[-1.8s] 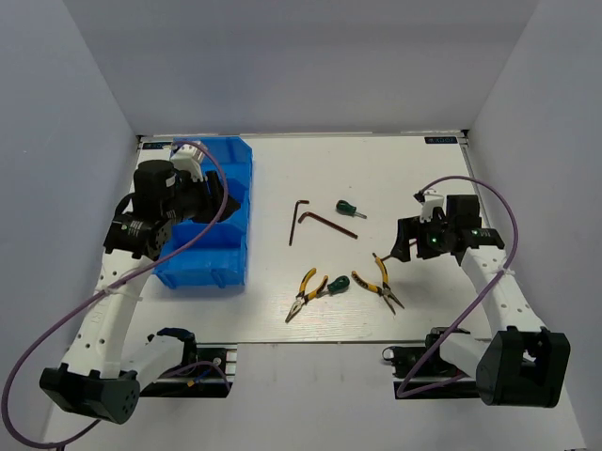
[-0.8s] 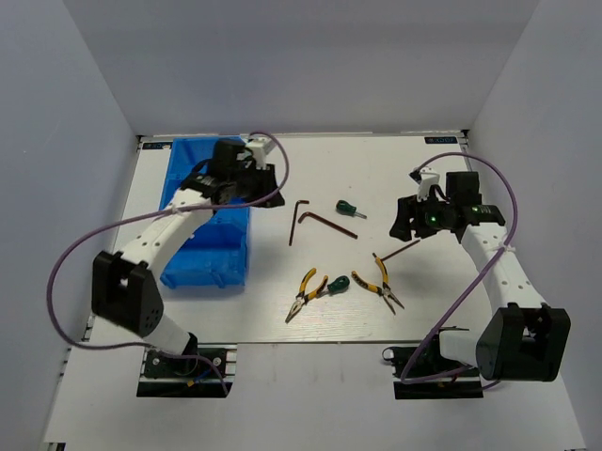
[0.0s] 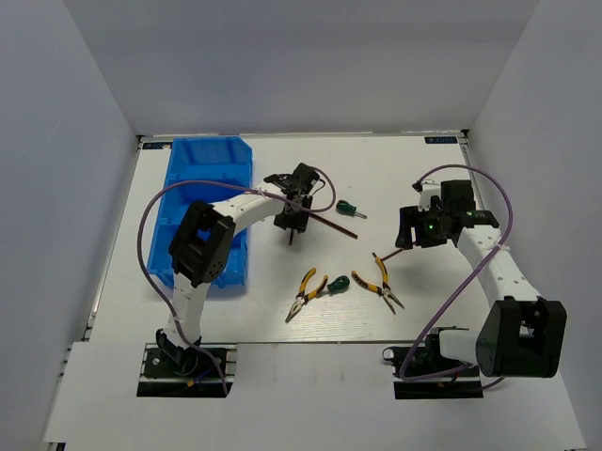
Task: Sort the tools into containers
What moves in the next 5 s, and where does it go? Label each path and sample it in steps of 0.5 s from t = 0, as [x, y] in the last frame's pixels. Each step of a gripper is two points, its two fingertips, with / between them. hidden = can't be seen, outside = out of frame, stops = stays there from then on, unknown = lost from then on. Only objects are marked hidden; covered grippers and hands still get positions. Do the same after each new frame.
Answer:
small hex key: [295, 221] [295, 221] [289, 216] [262, 176] [233, 158] [219, 156] [215, 165] [213, 172] hidden hidden [213, 172]
robot's left gripper: [287, 229]/[298, 231] [292, 227]/[294, 227] [287, 221]/[287, 221] [260, 183]/[260, 183] [236, 161]/[236, 161] [222, 157]/[222, 157] [221, 152]/[221, 146] [225, 151]/[228, 143] [238, 212]/[254, 209] [222, 208]/[241, 208] [215, 214]/[234, 212]
robot's right gripper: [397, 244]/[417, 241] [397, 245]/[417, 242] [396, 246]/[416, 243] [396, 246]/[415, 243] [394, 247]/[413, 245] [393, 252]/[412, 249] [393, 252]/[413, 250] [379, 248]/[394, 240] [341, 228]/[352, 215] [325, 228]/[331, 220] [327, 224]/[327, 224]

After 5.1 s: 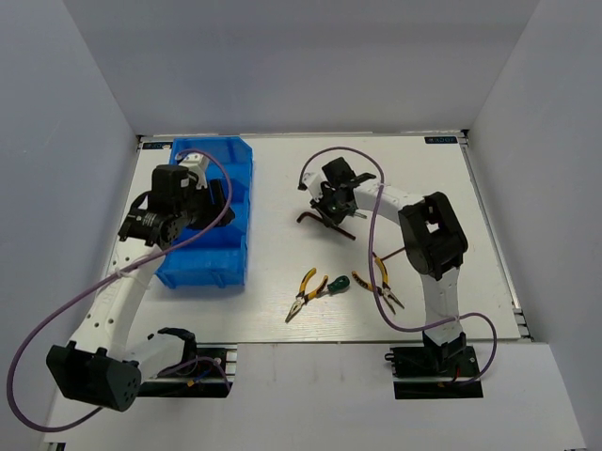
large hex key: [325, 225] [293, 178] [267, 155] [244, 154] [222, 151] [222, 154] [223, 164] [223, 170] stops
robot's left gripper: [215, 216]/[234, 214] [206, 214]/[225, 210] [199, 217]/[217, 210] [200, 221]/[217, 214] [202, 235]/[219, 228] [201, 238]/[219, 231] [202, 237]/[219, 230] [244, 226]/[244, 226] [271, 248]/[288, 252] [281, 257]/[297, 262] [282, 257]/[300, 262]
robot's right gripper: [327, 224]/[327, 224] [300, 180]/[300, 180] [266, 159]/[266, 159] [247, 138]/[247, 138] [214, 155]/[214, 155] [222, 151]/[222, 150] [221, 160]/[225, 153] [284, 140]/[292, 133] [374, 242]/[383, 237] [400, 282]/[404, 267] [406, 248]/[402, 230]

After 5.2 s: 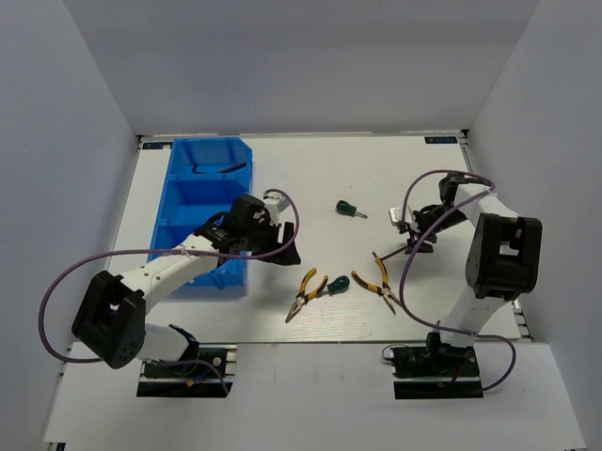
medium hex key: [398, 251] [398, 251] [398, 251] [397, 251] [361, 225] [294, 183] [244, 144] [234, 155] [233, 163] [222, 172] [222, 172]
robot's left gripper: [281, 256]/[299, 261] [280, 260]/[299, 264] [275, 258]/[296, 262] [273, 255]/[293, 259] [263, 235]/[285, 238] [250, 212]/[275, 213] [224, 204]/[249, 201] [231, 210]/[256, 206] [231, 210]/[258, 205] [257, 209]/[257, 209] [288, 248]/[306, 255]
robot's right gripper: [405, 253]/[400, 234] [403, 260]/[397, 246] [401, 255]/[397, 249] [398, 253]/[398, 253] [367, 227]/[367, 227] [287, 188]/[287, 188] [244, 144]/[244, 144] [228, 159]/[228, 159] [232, 167]/[235, 161] [247, 158]/[247, 158] [325, 172]/[340, 156]

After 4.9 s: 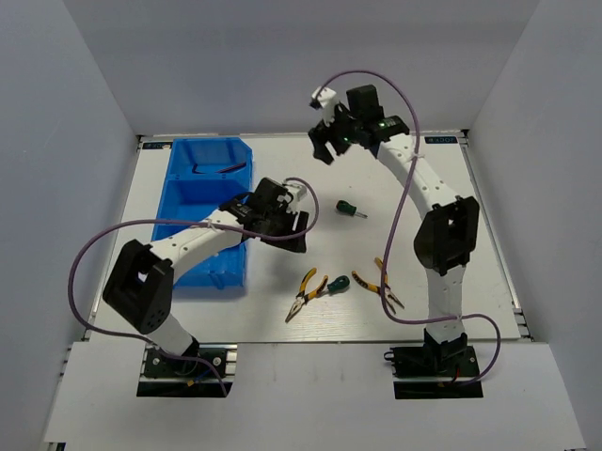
yellow-handled pliers: [307, 293] [307, 293] [307, 288] [307, 275] [258, 213] [216, 179] [209, 193] [200, 210] stops
yellow-handled pliers: [379, 285] [379, 285] [379, 285] [379, 285] [379, 285] [379, 285] [379, 285] [379, 285] [379, 284] [372, 275] [291, 220]
robot's left gripper: [287, 244]/[305, 250] [302, 262]/[314, 267] [308, 277]/[311, 278] [305, 260]/[306, 261] [247, 195]/[248, 195] [204, 162]/[206, 161] [190, 173]/[202, 170] [195, 160]/[198, 159] [187, 198]/[202, 194] [185, 208]/[199, 204] [187, 210]/[198, 206]
robot's right gripper: [314, 157]/[329, 139] [346, 210]/[359, 198] [351, 204]/[365, 194] [363, 203]/[369, 200] [368, 223]/[368, 223] [368, 248]/[370, 245] [371, 259]/[376, 252] [380, 259]/[388, 252] [382, 271]/[388, 265] [370, 248]/[371, 247] [289, 149]/[290, 148]

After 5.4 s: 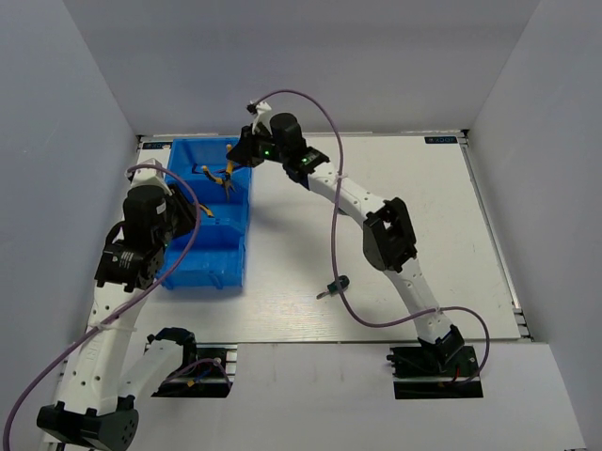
yellow-handled pliers: [221, 174] [210, 204] hidden [207, 207] stops
stubby green screwdriver: [335, 287] [335, 287] [335, 287] [335, 287] [332, 291] [325, 294] hidden [214, 255] [208, 258] [213, 266] [214, 269]
robot's left gripper: [185, 212]/[196, 208] [205, 214]/[218, 210] [268, 222]/[268, 222] [333, 261]/[342, 270] [338, 281]/[348, 293] [330, 281]/[338, 289] [272, 206]/[284, 208] [204, 244]/[217, 242] [190, 250]/[206, 246] [185, 241]/[208, 234] [190, 215]/[211, 209]
robot's right gripper: [229, 154]/[230, 153] [223, 173]/[230, 168] [300, 171]/[300, 171] [376, 246]/[396, 238] [394, 248]/[415, 243] [397, 249]/[415, 245] [392, 250]/[392, 250] [374, 229]/[375, 229] [357, 207]/[366, 201] [353, 199]/[364, 188] [340, 210]/[348, 198]

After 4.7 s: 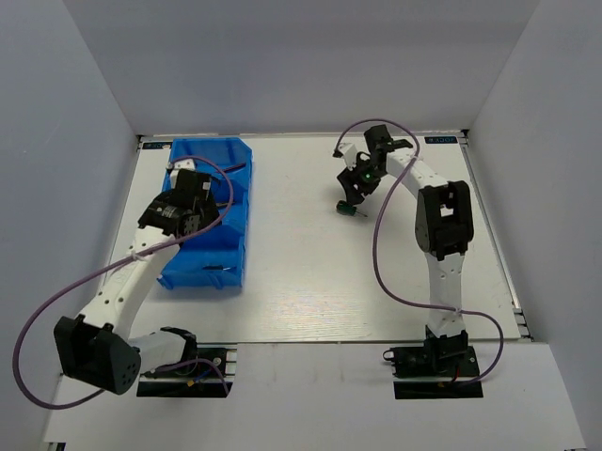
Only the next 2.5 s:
stubby green screwdriver: [350, 210] [350, 210] [316, 216] [232, 231] [215, 236] [204, 250]
robot's left gripper: [189, 224]/[210, 218] [191, 216]/[213, 210] [192, 215]/[215, 209] [198, 198]/[220, 193] [188, 205]/[211, 200] [205, 207]/[227, 205]
robot's right gripper: [348, 204]/[358, 193] [340, 214]/[346, 204] [323, 215]/[327, 209] [219, 232]/[218, 225] [205, 237]/[207, 227] [225, 215]/[234, 198]

